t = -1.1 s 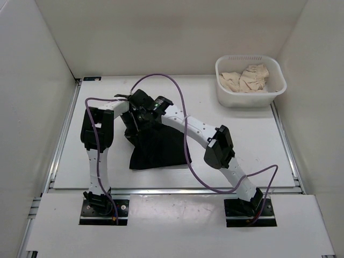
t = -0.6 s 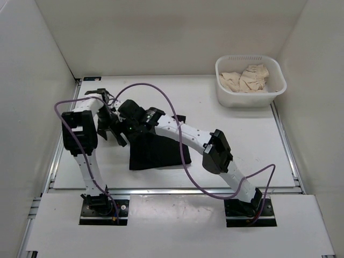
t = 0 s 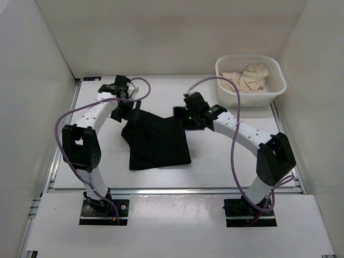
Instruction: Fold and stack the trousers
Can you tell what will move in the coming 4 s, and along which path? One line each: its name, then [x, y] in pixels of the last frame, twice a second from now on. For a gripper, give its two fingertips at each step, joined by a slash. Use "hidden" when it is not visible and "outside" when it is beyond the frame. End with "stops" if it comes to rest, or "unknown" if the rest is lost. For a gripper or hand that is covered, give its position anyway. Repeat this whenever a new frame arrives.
black trousers: [157, 141] [158, 141] [153, 146] [150, 151] [151, 152] [154, 151] [160, 142] [162, 138] [162, 137]
robot's left gripper: [121, 122]/[135, 124] [140, 134]/[142, 134] [127, 152]/[127, 152] [108, 171]/[125, 174] [112, 163]/[128, 165] [112, 168]/[128, 172] [120, 154]/[136, 157] [106, 137]/[124, 138] [73, 146]/[92, 141]
robot's right gripper: [172, 129]/[189, 129] [174, 144]/[188, 147] [173, 148]/[185, 152] [175, 150]/[186, 154] [168, 125]/[181, 130] [175, 136]/[175, 136] [187, 121]/[188, 123] [194, 106]/[209, 112] [222, 127]/[241, 132]

